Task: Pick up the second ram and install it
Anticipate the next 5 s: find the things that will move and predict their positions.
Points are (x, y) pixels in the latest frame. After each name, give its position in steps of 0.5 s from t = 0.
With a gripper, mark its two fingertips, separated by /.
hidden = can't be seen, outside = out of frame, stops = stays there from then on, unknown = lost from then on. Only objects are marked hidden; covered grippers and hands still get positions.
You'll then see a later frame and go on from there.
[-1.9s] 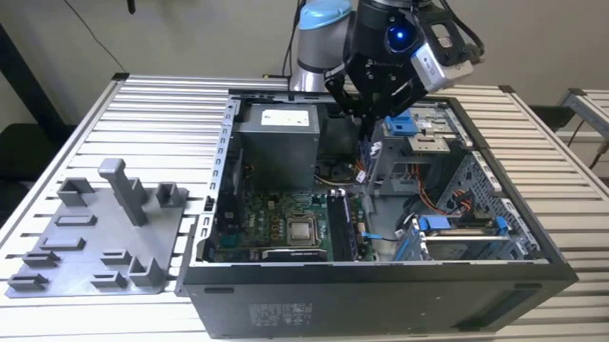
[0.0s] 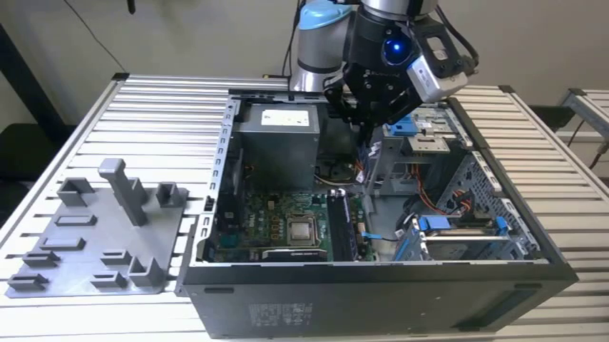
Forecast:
gripper: (363, 142)/(360, 142) (363, 144)/(360, 144) (363, 146)/(360, 146) (362, 148)/(359, 148) (362, 150)/(359, 150) (361, 152)/(358, 152) (360, 154)/(358, 154) (360, 157)/(357, 157) (359, 159)/(356, 159) stops

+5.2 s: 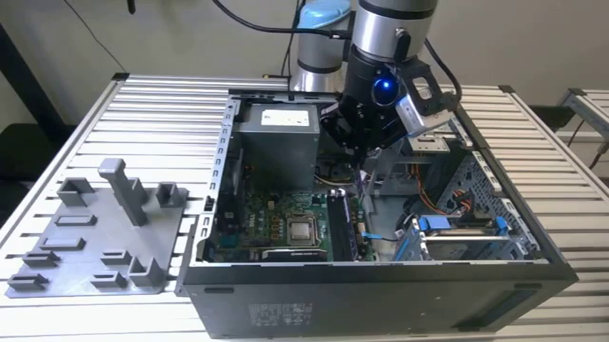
gripper: (358, 163)/(355, 163) (358, 164)/(355, 164) (358, 164)/(355, 164) (358, 165)/(355, 165) (357, 167)/(355, 167) (357, 170)/(354, 170) (357, 173)/(354, 173) (356, 177)/(354, 177) (356, 180)/(353, 180) (352, 185)/(349, 185) (351, 191)/(348, 191)

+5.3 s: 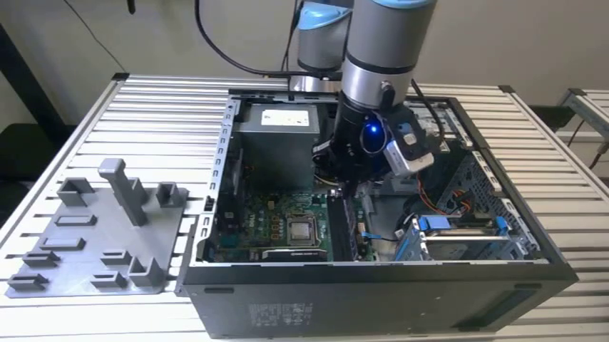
gripper: (350, 194)/(347, 194) (349, 198)/(347, 198) (348, 202)/(346, 202) (347, 205)/(345, 205) (345, 206)/(343, 206) (344, 208)/(342, 208) (343, 211)/(341, 211) (343, 213)/(340, 213) stops

